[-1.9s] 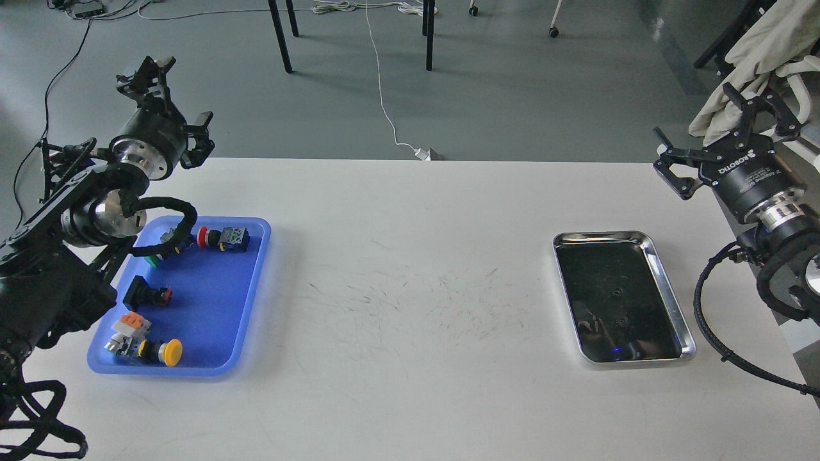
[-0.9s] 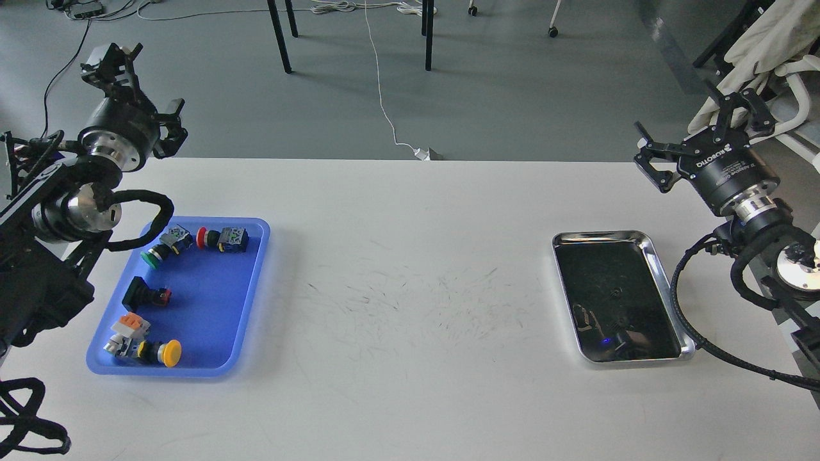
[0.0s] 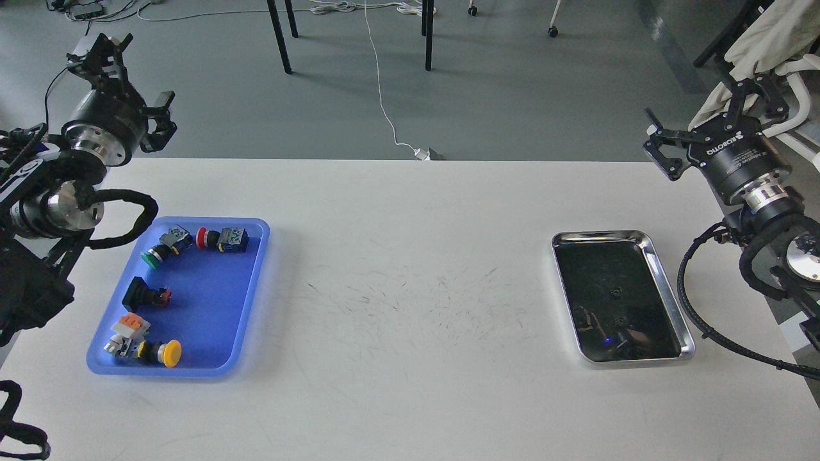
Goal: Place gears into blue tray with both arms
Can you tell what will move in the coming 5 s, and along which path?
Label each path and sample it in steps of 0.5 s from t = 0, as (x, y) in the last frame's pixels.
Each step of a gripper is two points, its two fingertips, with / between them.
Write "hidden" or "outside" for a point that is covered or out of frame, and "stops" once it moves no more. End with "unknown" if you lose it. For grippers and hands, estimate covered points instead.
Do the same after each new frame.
small black gear: (616, 292) (616, 292) (616, 292) (616, 292) (616, 292) (616, 292) (613, 292) (600, 292) stops
robot's left gripper: (125, 36)/(167, 89) (119, 30)/(162, 83) (106, 20)/(153, 73) (90, 12)/(140, 65) (84, 9)/(135, 64) (79, 8)/(130, 63) (74, 6)/(125, 61) (72, 6)/(124, 61) (70, 3)/(123, 59) stops
robot's right gripper: (718, 67)/(653, 107) (628, 79)/(599, 140) (587, 239)/(635, 244) (605, 280)/(651, 281) (596, 286)/(639, 287) (597, 288)/(629, 288) (617, 289)/(622, 289) (599, 257)/(600, 257) (537, 207)/(581, 209) (580, 247)/(627, 246) (589, 281)/(633, 279)

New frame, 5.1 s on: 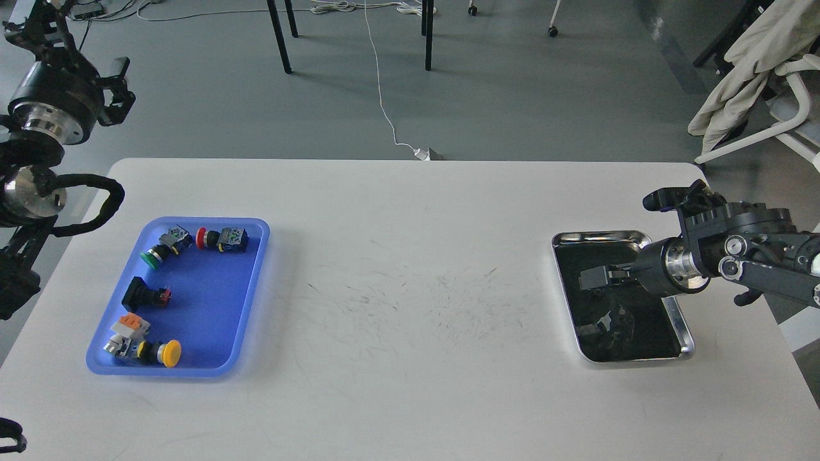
small black gear: (597, 292) (597, 292) (593, 292) (583, 266) (540, 232) (411, 229) (342, 265) (354, 273) (354, 303) stops
robot's left gripper: (66, 2)/(118, 57) (63, 2)/(116, 58) (63, 3)/(116, 58) (63, 3)/(116, 59) (62, 2)/(115, 58) outside/(110, 39) outside/(103, 17) outside/(102, 17) outside/(99, 16) outside/(100, 17) outside/(104, 22)
robot's right gripper: (583, 282)/(625, 280) (577, 289)/(614, 287) (587, 294)/(609, 292) (592, 289)/(593, 289) (554, 217)/(555, 217) (394, 224)/(395, 224) (349, 265)/(350, 265) (353, 276)/(354, 277) (360, 306)/(362, 307) (345, 310)/(378, 323) (330, 270)/(368, 290)

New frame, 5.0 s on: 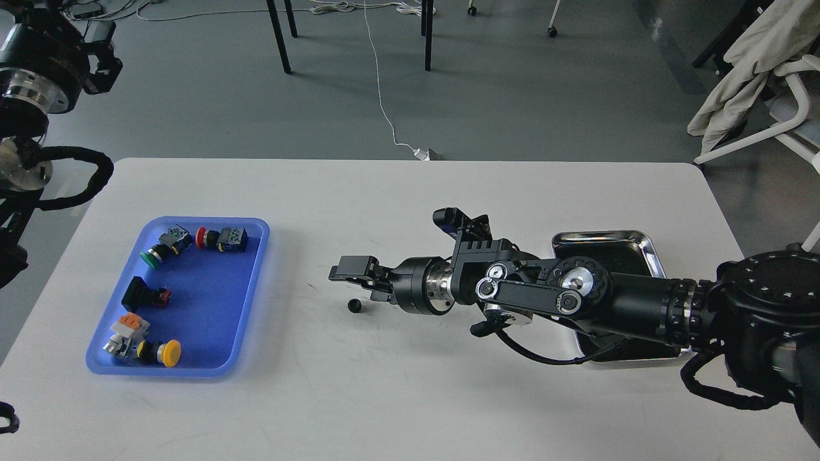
small black gear: (354, 306) (347, 307) (347, 307) (347, 307) (347, 307) (347, 307) (348, 308) (341, 298) (282, 246) (206, 243) (197, 266)
robot's left gripper: outside/(104, 22) outside/(107, 17) (193, 10)/(186, 61) (355, 210)/(314, 186) (371, 294)/(338, 259) (370, 313)/(342, 286) (365, 314)/(347, 296) (352, 310)/(349, 307) (272, 236)/(267, 233) (192, 240)/(187, 238) (200, 266)/(195, 266)
robot's right gripper: (328, 267)/(366, 287) (388, 98)/(404, 148) (697, 48)/(641, 102) (776, 97)/(707, 136) (773, 115)/(707, 151) (779, 115)/(713, 152) stops

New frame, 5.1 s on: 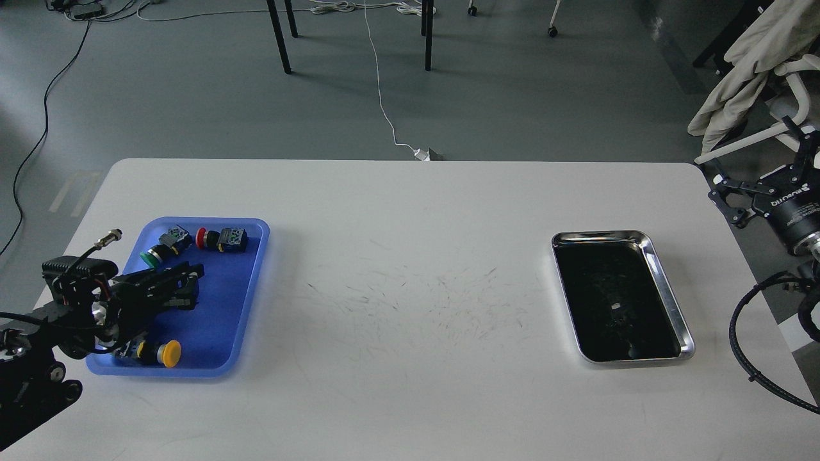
small black gear: (619, 320) (619, 320) (619, 320) (619, 320) (619, 320) (619, 320) (619, 320) (619, 320) hidden (610, 318) (552, 295)
robot's left gripper: (198, 268)/(192, 268) (208, 273)/(186, 270) (209, 244)/(166, 240) (244, 107)/(212, 127) (164, 47)/(188, 101) (165, 83)/(198, 132) (167, 98)/(197, 146) (165, 95)/(196, 143) (169, 95)/(199, 143) (169, 94)/(199, 143) (167, 89)/(198, 137)
robot's right gripper: (784, 119)/(718, 156) (787, 119)/(720, 156) (789, 111)/(721, 149) (787, 98)/(718, 140) (630, 77)/(609, 139) (532, 226)/(569, 239) (615, 304)/(662, 298) (594, 312)/(638, 308) (600, 324)/(627, 322) (611, 320)/(613, 320) (586, 250)/(587, 250)

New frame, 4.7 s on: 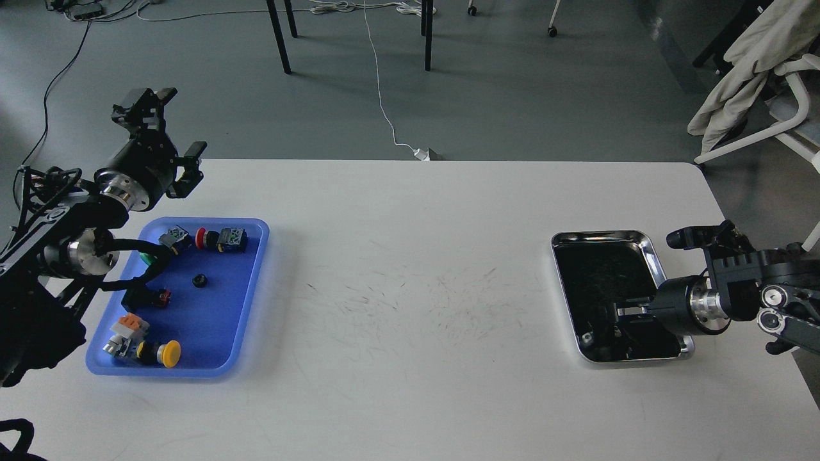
small black gear: (607, 314) (498, 277) (388, 240) (352, 267) (355, 289) (357, 312) (357, 318) (355, 316) (356, 316) (356, 316) hidden
robot's left gripper: (168, 92)/(199, 141) (168, 88)/(198, 137) (169, 87)/(199, 136) (170, 86)/(200, 135) (169, 84)/(200, 133) (168, 79)/(200, 128) (168, 79)/(200, 128) (166, 70)/(198, 120) (185, 34)/(207, 90) (355, 111)/(329, 138) (399, 296)/(361, 263)
robot's right gripper: (605, 305)/(606, 305) (529, 199)/(530, 199) (385, 224)/(386, 224) (364, 276)/(365, 276) (369, 286)/(370, 286) (355, 311)/(358, 311) (344, 319)/(377, 323) (312, 217)/(350, 236) outside/(550, 60) (785, 92)/(725, 135) (797, 150)/(736, 182)

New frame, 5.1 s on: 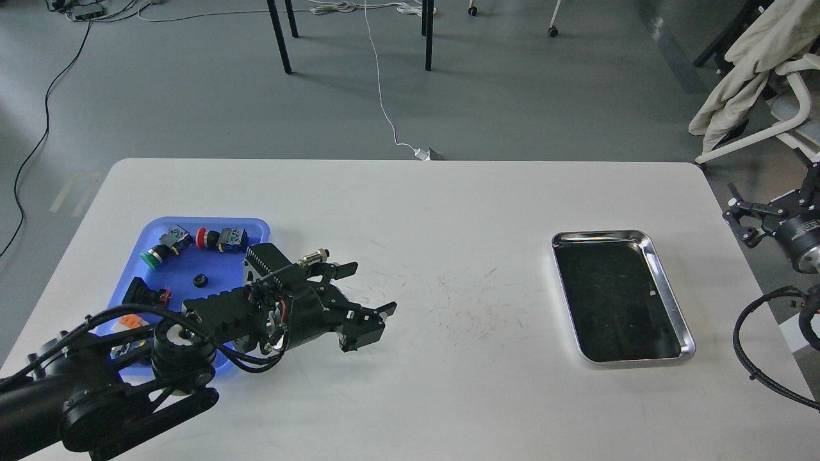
small black gear: hidden (356, 316) (356, 316) (357, 315) (309, 312) (257, 308) (210, 305) (205, 305) (201, 306) stops
robot's left gripper: (393, 307)/(357, 272) (376, 321)/(342, 293) (377, 324)/(352, 304) (361, 319)/(358, 317) (307, 250)/(303, 248) (224, 278)/(219, 275) (212, 304)/(206, 301) (216, 309)/(177, 292) (202, 194)/(153, 183) (161, 63)/(173, 114) (168, 75)/(206, 121)
robot's right gripper: (795, 151)/(734, 183) (786, 155)/(726, 186) (790, 150)/(729, 182) (793, 148)/(732, 179) (794, 145)/(732, 177) (790, 142)/(728, 174) (798, 141)/(736, 174) (795, 141)/(733, 174) (798, 133)/(735, 167) (751, 95)/(689, 135) (695, 71)/(634, 117)

